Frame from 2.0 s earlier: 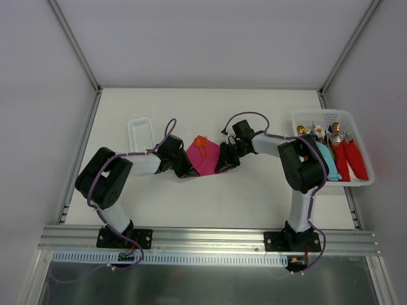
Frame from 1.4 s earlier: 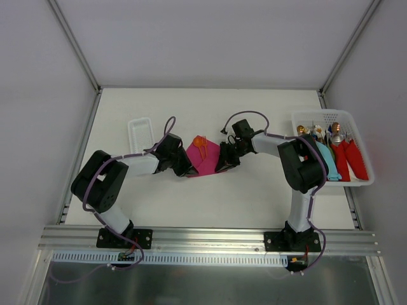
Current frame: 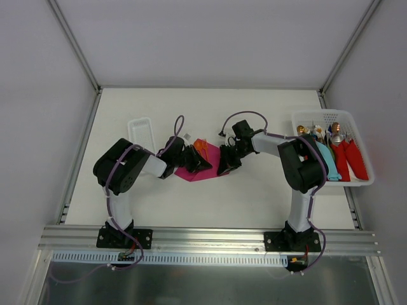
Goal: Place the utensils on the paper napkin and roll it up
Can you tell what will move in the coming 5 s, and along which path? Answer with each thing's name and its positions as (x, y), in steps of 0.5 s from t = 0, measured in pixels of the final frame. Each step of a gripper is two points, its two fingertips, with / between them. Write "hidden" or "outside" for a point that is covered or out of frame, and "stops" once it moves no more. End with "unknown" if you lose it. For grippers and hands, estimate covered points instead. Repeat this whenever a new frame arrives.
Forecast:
robot's right gripper: (218, 174)/(219, 174) (218, 172)/(222, 172) (235, 158)/(243, 161) (228, 155)/(236, 160) (222, 155)/(227, 159) (219, 153)/(222, 159) (225, 157)/(229, 162) (223, 155)/(223, 155) (213, 158)/(213, 158) (214, 163)/(214, 163) (215, 163)/(215, 163)

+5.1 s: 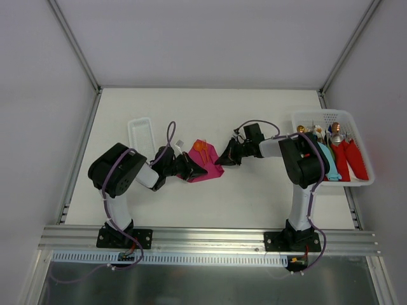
robot's left gripper: (207, 171)/(207, 171) (206, 172)/(207, 172) (207, 171)/(207, 171) (207, 171)/(207, 171) (204, 170)/(205, 169) (195, 147)/(196, 146) (202, 144)/(202, 143) (200, 156)/(201, 156) (199, 163)/(200, 163) stops
robot's right gripper: (215, 163)/(215, 163) (215, 163)/(215, 163) (208, 159)/(208, 159) (201, 164)/(201, 164) (202, 164)/(202, 164) (198, 159)/(202, 164) (197, 160)/(202, 164) (196, 158)/(202, 164) (196, 156)/(199, 159) (207, 165)/(207, 165) (211, 183)/(211, 183)

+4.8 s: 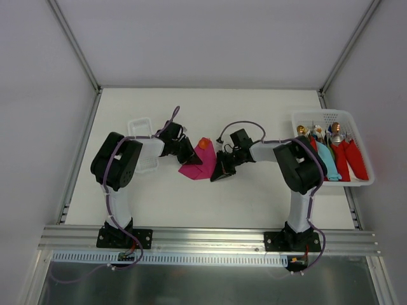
pink paper napkin: (200, 161) (203, 162) (211, 167) (216, 171) (216, 173) (216, 173) (216, 173) (216, 172) (216, 168) stops
orange plastic spoon: (202, 154) (206, 155) hidden hidden hidden hidden hidden hidden (224, 172) stops
orange plastic fork: (206, 154) (210, 154) hidden hidden hidden hidden hidden hidden (225, 175) stops
robot's left gripper: (202, 163)/(202, 163) (204, 163)/(205, 163) (212, 168)/(213, 168) (216, 174)/(217, 174) (216, 175)/(216, 175) (212, 173)/(213, 173) (211, 182)/(212, 181) (207, 177)/(208, 176) (204, 170)/(205, 170) (204, 170)/(205, 170) (199, 165)/(206, 162)
robot's right gripper: (211, 180)/(211, 180) (209, 173)/(209, 173) (218, 156)/(218, 156) (222, 165)/(222, 165) (220, 171)/(220, 171) (220, 171)/(220, 171) (219, 171)/(219, 171) (219, 170)/(220, 171) (219, 165)/(221, 166) (216, 170)/(217, 170) (217, 170)/(217, 170)

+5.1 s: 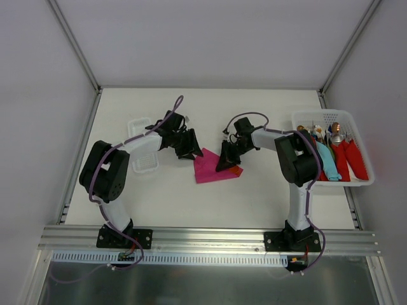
pink paper napkin: (216, 168) (216, 168) (215, 168) (214, 168) (214, 168) (216, 165) (207, 158) stops
orange plastic spoon: (224, 172) (224, 172) (224, 171) (224, 170) (224, 170) (225, 167) hidden hidden hidden (216, 156) (215, 155)
robot's left gripper: (195, 158)/(202, 155) (193, 156)/(199, 153) (199, 158)/(203, 155) (193, 155)/(196, 153) (207, 172)/(208, 171) (207, 167)/(207, 167) (200, 161)/(200, 161) (200, 160)/(200, 160) (200, 160)/(200, 160) (200, 160)/(201, 159) (186, 142)/(191, 139)
robot's right gripper: (217, 170)/(217, 170) (217, 170)/(218, 170) (218, 171)/(218, 171) (218, 171)/(218, 171) (217, 171)/(217, 171) (218, 157)/(221, 159) (219, 156)/(220, 157) (209, 159)/(210, 160) stops

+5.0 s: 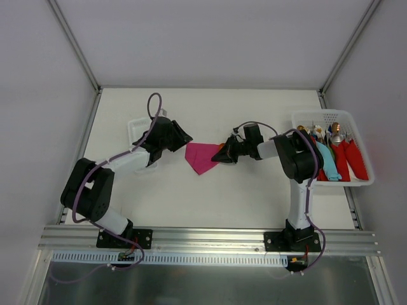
robot's left gripper: (186, 142)/(191, 139) (182, 146)/(187, 142) (192, 145)/(195, 142) (185, 155)/(189, 150) (187, 157)/(191, 152) (192, 153)/(195, 149) (188, 152)/(191, 148) (188, 150)/(189, 148) (195, 146)/(195, 146) (211, 152)/(211, 152) (215, 164)/(215, 163)

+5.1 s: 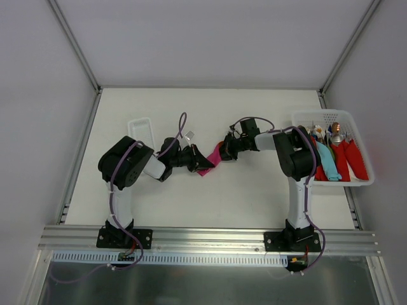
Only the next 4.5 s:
robot's right gripper: (212, 159)/(212, 159) (212, 160)/(213, 160) (219, 158)/(220, 159) (224, 147)/(225, 147) (210, 149)/(211, 149) (214, 158)/(215, 158) (222, 145)/(223, 146) (224, 146)/(224, 147) (223, 144)/(223, 145) (212, 155)/(213, 155)

